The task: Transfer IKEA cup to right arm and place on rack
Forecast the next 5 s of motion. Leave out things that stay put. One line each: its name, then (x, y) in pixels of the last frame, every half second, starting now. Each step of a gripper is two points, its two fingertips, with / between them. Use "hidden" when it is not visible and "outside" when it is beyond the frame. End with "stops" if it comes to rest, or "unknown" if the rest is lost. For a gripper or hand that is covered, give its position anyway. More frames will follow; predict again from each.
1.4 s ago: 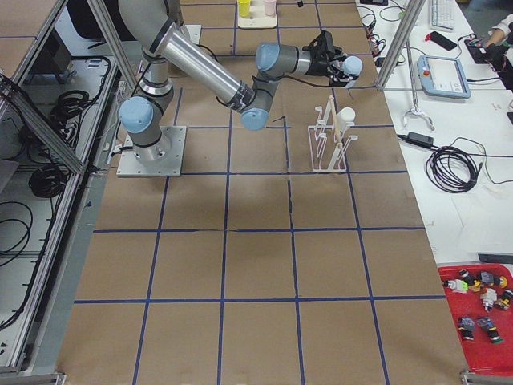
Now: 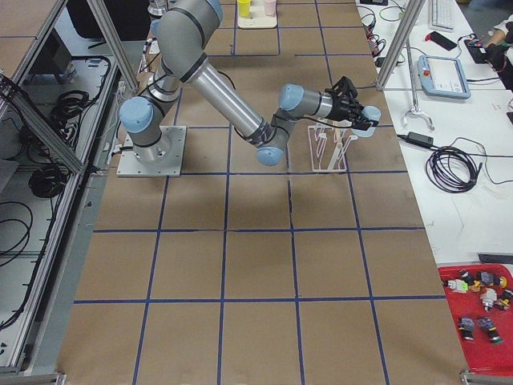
light blue cup: (366, 121) (359, 131) (351, 142) stops
robot's right gripper: (372, 115)/(378, 127) (366, 120)/(372, 132) (360, 123)/(366, 135) (359, 118)/(366, 135) (362, 109)/(371, 125) (354, 91)/(361, 110) (321, 74)/(325, 95) (285, 73)/(287, 92) (271, 60)/(275, 76) (272, 50)/(275, 67) (270, 52)/(273, 68)

